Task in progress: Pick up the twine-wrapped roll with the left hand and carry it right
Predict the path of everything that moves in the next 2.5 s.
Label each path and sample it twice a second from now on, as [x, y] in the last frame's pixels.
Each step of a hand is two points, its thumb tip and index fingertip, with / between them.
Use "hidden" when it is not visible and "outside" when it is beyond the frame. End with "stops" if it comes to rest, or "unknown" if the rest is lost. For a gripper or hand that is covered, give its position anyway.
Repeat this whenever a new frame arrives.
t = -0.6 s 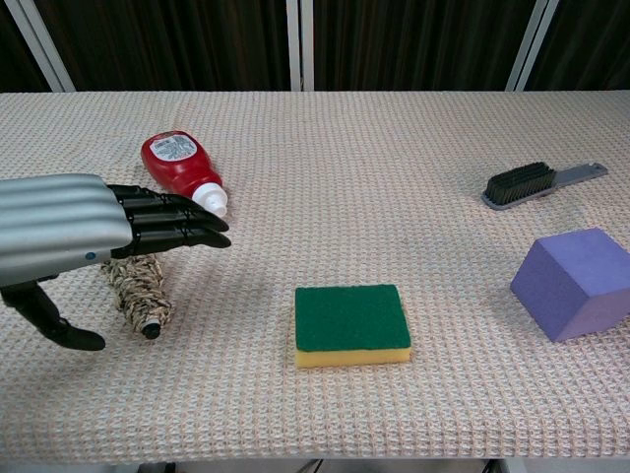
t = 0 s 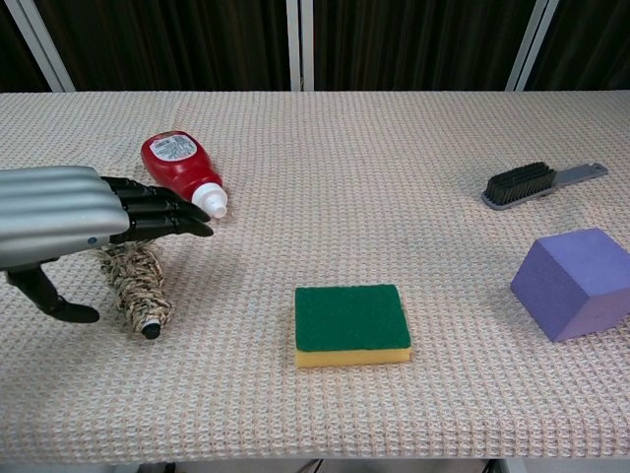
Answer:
twine-wrapped roll: [135, 280] [133, 278] [143, 241] [252, 122] [367, 148] [391, 189]
left robot hand: [96, 316]/[211, 233] [111, 310]/[188, 262] [140, 267]/[177, 232] [247, 149]/[278, 103] [368, 163]/[395, 118] [380, 193]/[434, 102]

